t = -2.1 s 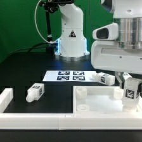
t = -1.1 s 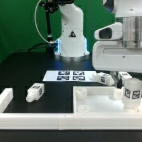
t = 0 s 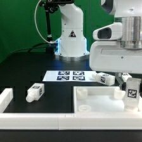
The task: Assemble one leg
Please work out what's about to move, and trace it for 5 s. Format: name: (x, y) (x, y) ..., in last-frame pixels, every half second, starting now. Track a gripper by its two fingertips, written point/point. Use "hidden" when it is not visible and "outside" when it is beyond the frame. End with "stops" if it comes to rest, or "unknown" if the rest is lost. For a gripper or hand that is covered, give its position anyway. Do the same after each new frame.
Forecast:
gripper: (128, 91)/(140, 91) (126, 90)/(134, 94) (123, 89)/(137, 95) (123, 86)/outside (124, 89)/outside (128, 88)/(141, 90) (137, 89)/outside (123, 89)/outside (120, 89)/outside (124, 91)/outside (130, 90)/(141, 93)

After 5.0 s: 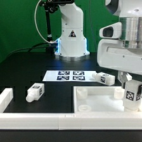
gripper: (130, 90)/(141, 93) (133, 90)/(138, 94) (123, 89)/outside (125, 92)/outside (130, 92)/outside (130, 92)/(139, 96) (134, 92)/(136, 96) (128, 91)/outside (124, 91)/outside (126, 92)/outside (129, 92)/(140, 95)

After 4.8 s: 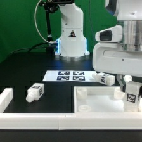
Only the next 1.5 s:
white square tabletop: (109, 100) (109, 99) (109, 97) (108, 100)
gripper: (129, 92)/(141, 94) (133, 91)/(139, 96) (135, 91)/(137, 96) (135, 91)/(135, 97)

